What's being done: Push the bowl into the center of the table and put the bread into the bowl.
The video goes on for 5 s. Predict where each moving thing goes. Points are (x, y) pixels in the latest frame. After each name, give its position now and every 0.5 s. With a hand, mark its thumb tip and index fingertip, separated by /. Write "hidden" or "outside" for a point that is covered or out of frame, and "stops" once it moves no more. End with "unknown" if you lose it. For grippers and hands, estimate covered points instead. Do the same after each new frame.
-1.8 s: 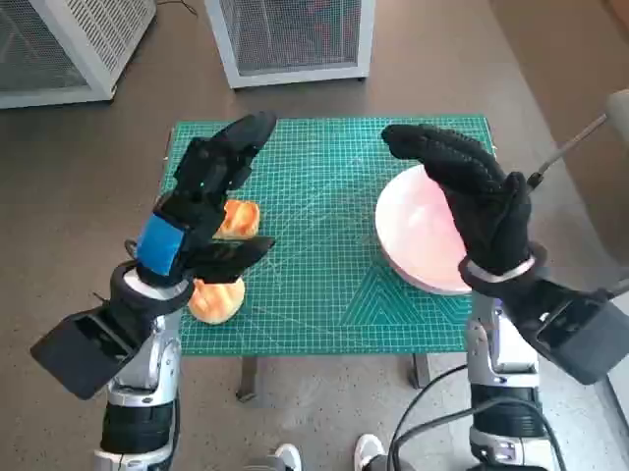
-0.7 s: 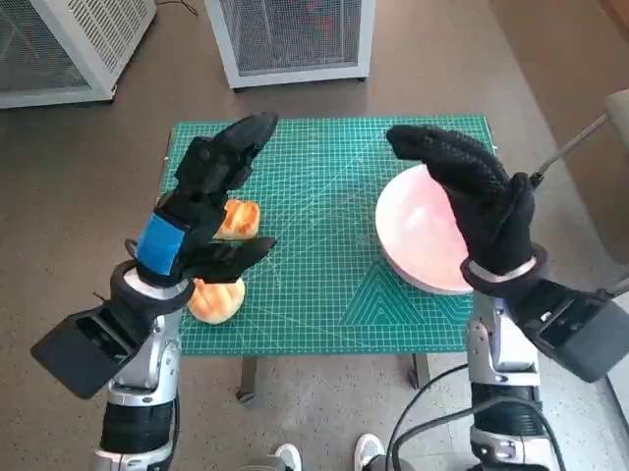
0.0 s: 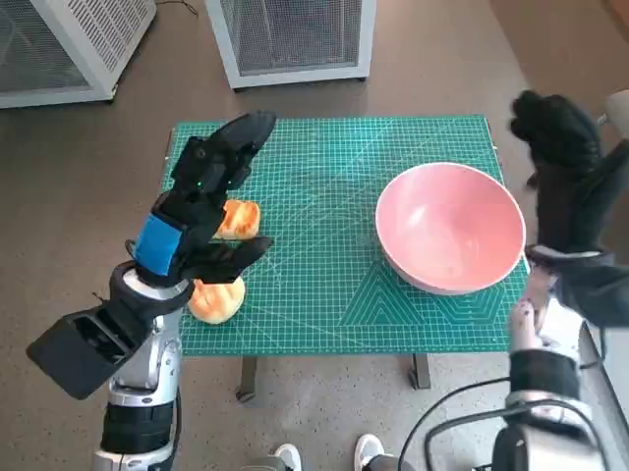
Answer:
pink bowl: (450, 229) (450, 229) (450, 229) (432, 231) (399, 234) (362, 235) (342, 236) (332, 237) stops
left robot hand: (271, 240)/(272, 115) (271, 241)/(272, 117) (268, 240)/(269, 116) (261, 241)/(262, 119) (250, 242)/(248, 121) (241, 249)/(238, 128) (232, 254)/(229, 134) (221, 251)/(214, 133) (201, 224)/(184, 109) (194, 199)/(176, 86) (210, 205)/(213, 99)
right robot hand: (626, 144)/(525, 96) (626, 155)/(559, 126) (616, 169)/(560, 154) (573, 182)/(524, 172) (529, 177)/(483, 168) (493, 163)/(447, 155) (473, 149)/(427, 144) (470, 135)/(416, 129) (511, 126)/(414, 96) (531, 153)/(403, 110) (532, 168)/(394, 123)

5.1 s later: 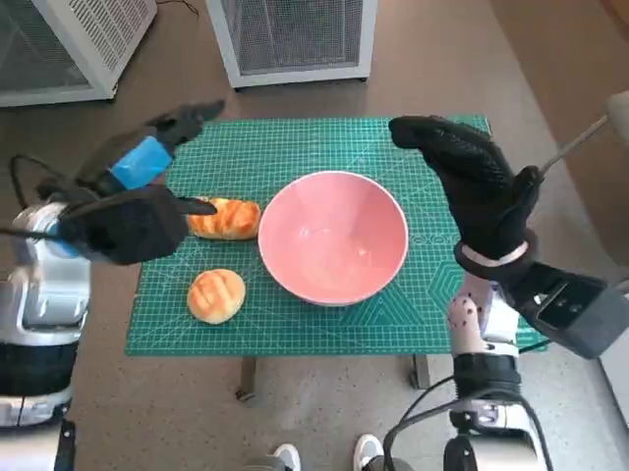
long ridged bread: (223, 218) (223, 218) (223, 218) (223, 218) (220, 212) (212, 198) (203, 183) (216, 170) (259, 159) (306, 188) (322, 224)
left robot hand: (214, 208)/(222, 104) (216, 220)/(239, 133) (213, 230)/(231, 154) (213, 237)/(227, 177) (212, 235)/(225, 186) (203, 223)/(217, 170) (194, 211)/(208, 154) (203, 197)/(223, 137) (239, 180)/(272, 120) (281, 201)/(324, 152) (298, 233)/(341, 195)
right robot hand: (533, 169)/(393, 124) (533, 167)/(392, 122) (533, 172)/(392, 127) (533, 177)/(393, 132) (532, 180)/(394, 137) (529, 183)/(391, 140) (526, 186)/(388, 144) (523, 188)/(386, 146) (522, 188)/(384, 145) (527, 189)/(386, 147) (528, 192)/(387, 151)

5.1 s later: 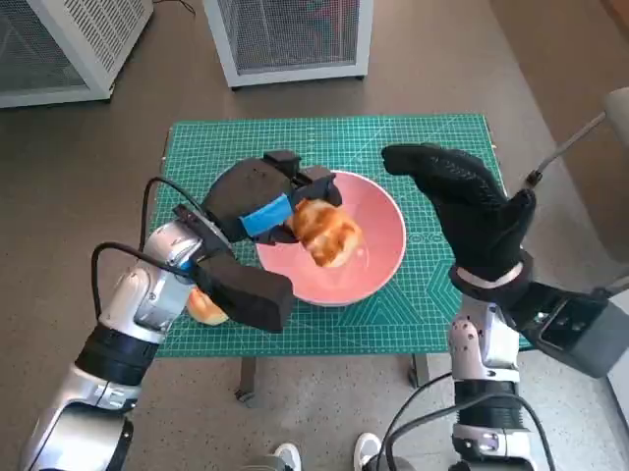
long ridged bread: (321, 229) (314, 251) (314, 254) stops
round bread bun: (216, 295) (216, 295) hidden (216, 295) (216, 295) (216, 295) (216, 295) (216, 295) (216, 292) (216, 276) (218, 246)
left robot hand: (297, 237)/(340, 201) (288, 252)/(337, 201) (281, 258)/(331, 181) (210, 259)/(255, 152) (191, 294)/(235, 191) (178, 324)/(221, 225) (193, 329)/(232, 237) (207, 327)/(242, 251) (214, 318)/(246, 262) (215, 300)/(247, 252) (215, 274)/(249, 222)

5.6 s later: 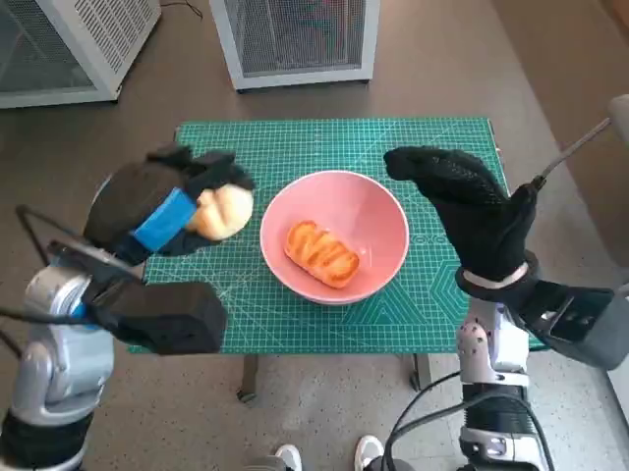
round bread bun: (220, 210) (258, 209) (296, 208) (333, 207) (342, 213) (355, 230) (359, 239) stops
left robot hand: (216, 241)/(253, 185) (252, 237)/(290, 188) (287, 234)/(327, 191) (322, 230)/(364, 193) (320, 229)/(369, 177) (321, 222)/(364, 150) (312, 211)/(339, 113) (297, 199)/(305, 75) (286, 190)/(280, 46) (287, 194)/(285, 48) (282, 194)/(282, 52)
right robot hand: (529, 186)/(388, 155) (528, 187)/(388, 155) (527, 187)/(388, 154) (527, 187)/(387, 154) (529, 189)/(389, 154) (535, 182)/(393, 149) (552, 164)/(404, 125) (575, 143)/(420, 91) (593, 127)/(431, 63) (592, 128)/(426, 60) (584, 132)/(419, 67)

